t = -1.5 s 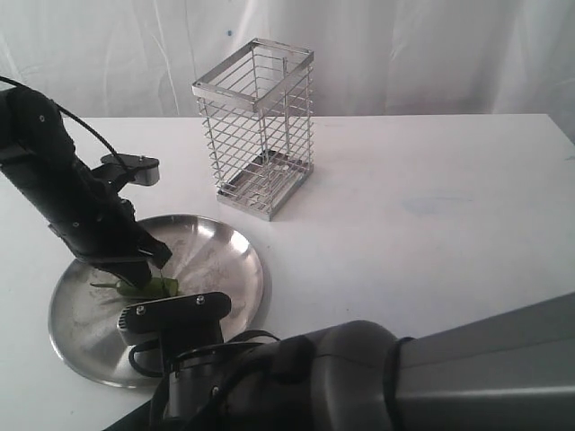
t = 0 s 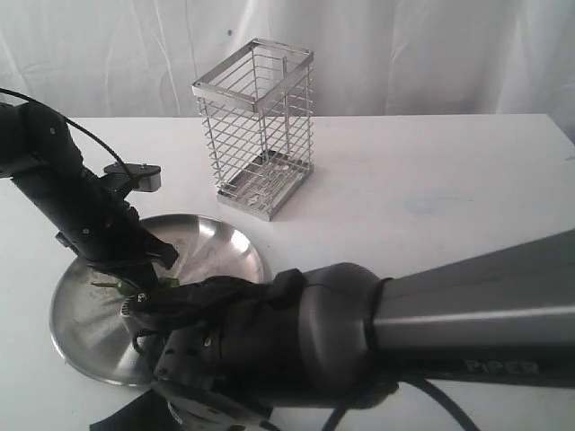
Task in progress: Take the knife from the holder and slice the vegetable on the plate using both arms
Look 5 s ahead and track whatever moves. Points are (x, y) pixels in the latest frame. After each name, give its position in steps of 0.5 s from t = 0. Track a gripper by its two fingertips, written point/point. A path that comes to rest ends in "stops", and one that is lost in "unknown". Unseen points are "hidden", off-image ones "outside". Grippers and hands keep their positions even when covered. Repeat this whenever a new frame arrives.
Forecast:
green cucumber with stem: (145, 287) (145, 287) (145, 287) (147, 287) (140, 293) (130, 300) (134, 297) (138, 296) (105, 323) (124, 309) (126, 308)
robot's left gripper: (157, 290)/(160, 290) (158, 290)/(161, 290) (159, 290)/(162, 290) (166, 289)/(169, 289) (166, 291)/(169, 291) (140, 261)/(156, 260) (149, 283)/(165, 280) (154, 282)/(170, 279) (153, 263)/(174, 260) (154, 258)/(175, 255) (132, 225)/(154, 227)
robot's right gripper: (183, 428)/(205, 420) outside outside (195, 419)/(217, 409) (175, 400)/(197, 391) (178, 402)/(199, 393) (179, 407)/(200, 398) (191, 429)/(213, 421) outside outside (206, 410)/(225, 396)

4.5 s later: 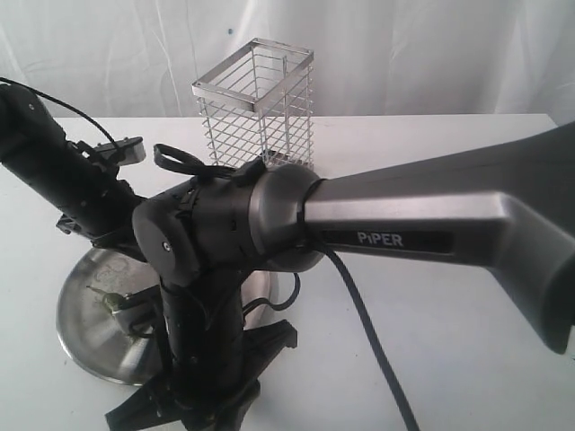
black knife: hidden hidden (187, 272) (187, 258) (186, 249) (186, 248) (191, 248) (203, 268) (185, 288) (178, 303) (170, 317)
green cucumber with stem: (124, 309) (126, 308) (128, 306) (128, 307) (130, 306) (133, 302) (142, 299) (148, 297) stops
round steel plate: (164, 301) (164, 301) (164, 301) (164, 300) (169, 296) (177, 291) stops
cucumber end piece: hidden hidden (157, 300) (157, 300) (160, 296) (167, 290) (169, 288) (172, 286) hidden hidden hidden
robot's left gripper: (154, 258)/(175, 255) (132, 225)/(154, 227) (92, 201)/(120, 220) (90, 290)/(87, 329) (141, 278)/(129, 321) (146, 287)/(140, 322) (142, 281)/(153, 307) (126, 262)/(145, 290) (115, 230)/(143, 252) (115, 223)/(150, 234) (131, 227)/(166, 232)
robot's right gripper: outside (206, 410)/(225, 396) (222, 351)/(240, 338) (232, 311)/(249, 301) (232, 321)/(248, 310) (231, 321)/(247, 310) (229, 311)/(245, 300) (233, 324)/(252, 316) (191, 379)/(214, 370) (171, 411)/(195, 404) outside

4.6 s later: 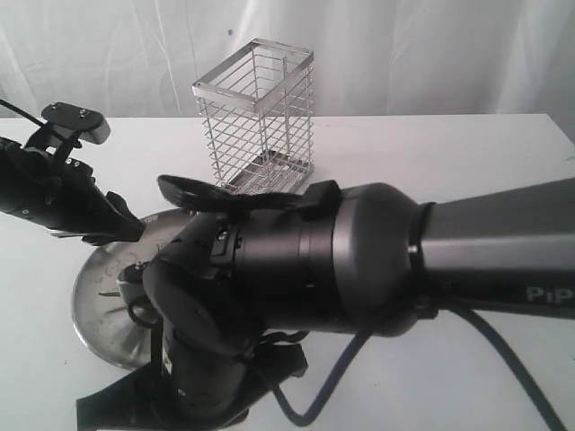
black knife: (178, 307) (168, 320) (173, 330) (183, 331) (188, 325) (193, 319) (201, 318) (210, 318) (220, 309) (208, 316) (190, 329)
robot's left gripper: (116, 222)/(152, 231) (140, 233)/(174, 239) (144, 238)/(178, 244) (144, 239)/(178, 245) (144, 239)/(179, 245) (144, 239)/(179, 245) (144, 239)/(179, 245) (144, 239)/(179, 246) (144, 239)/(179, 245) (143, 239)/(179, 242) (143, 240)/(180, 240)
robot's right gripper: (176, 429)/(201, 422) outside outside outside outside outside/(242, 427) (244, 419)/(263, 405) (258, 408)/(276, 393) (270, 388)/(287, 375) (212, 419)/(235, 410) outside

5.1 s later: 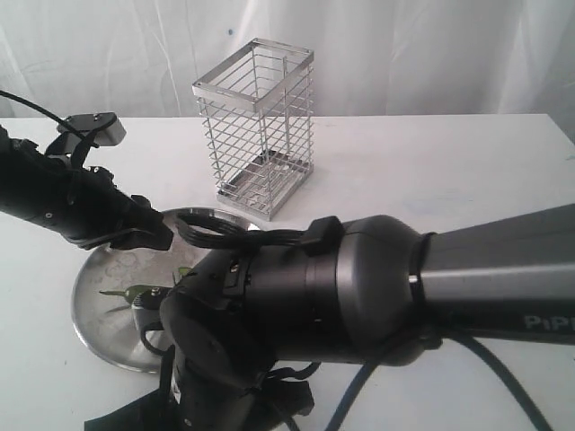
robot's left gripper: (144, 239)/(180, 239) (145, 240)/(181, 239) (144, 256)/(181, 253) (145, 255)/(181, 251) (145, 255)/(181, 251) (166, 270)/(169, 269) (167, 269)/(170, 269) (173, 290)/(176, 289) (184, 259)/(186, 258) (174, 263)/(177, 263) (173, 271)/(176, 271)

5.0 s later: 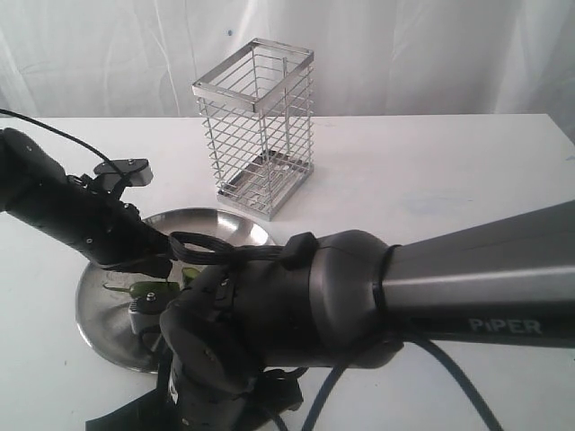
black knife: (180, 334) (180, 335) (179, 339) hidden hidden hidden (191, 288) (198, 292) (193, 299) (197, 301) (198, 301)
green cucumber with stem: (151, 291) (151, 291) (144, 295) stops
cucumber end piece: (191, 277) (191, 277) (191, 277) hidden hidden hidden hidden (215, 263) hidden hidden hidden
robot's left gripper: (173, 271)/(176, 271) (176, 281)/(179, 281) (181, 239)/(183, 239) (163, 243)/(165, 243) (165, 246)/(168, 245) (175, 237)/(177, 236) (168, 163)/(170, 162) (157, 181)/(174, 178) (156, 180)/(173, 176) (110, 89)/(113, 89) (14, 90)/(18, 91)
robot's right gripper: outside outside outside outside outside/(231, 429) (213, 399)/(234, 392) (220, 350)/(240, 344) (215, 358)/(233, 351) (195, 355)/(238, 339) (192, 244)/(193, 244) (212, 213)/(213, 213)

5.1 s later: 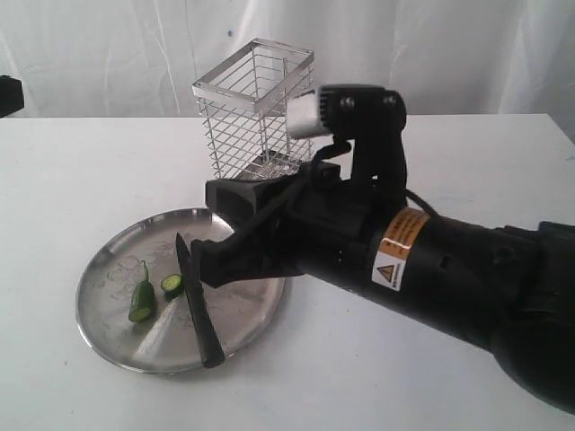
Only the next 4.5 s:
robot's left gripper: (9, 87)/(13, 87) (6, 92)/(10, 92) outside outside outside stops
robot's right gripper: (211, 196)/(212, 196) (219, 140)/(219, 140) (222, 153)/(222, 153) (223, 155)/(223, 155) (223, 155)/(223, 155) (223, 154)/(223, 154) (411, 182)/(411, 182) outside outside outside

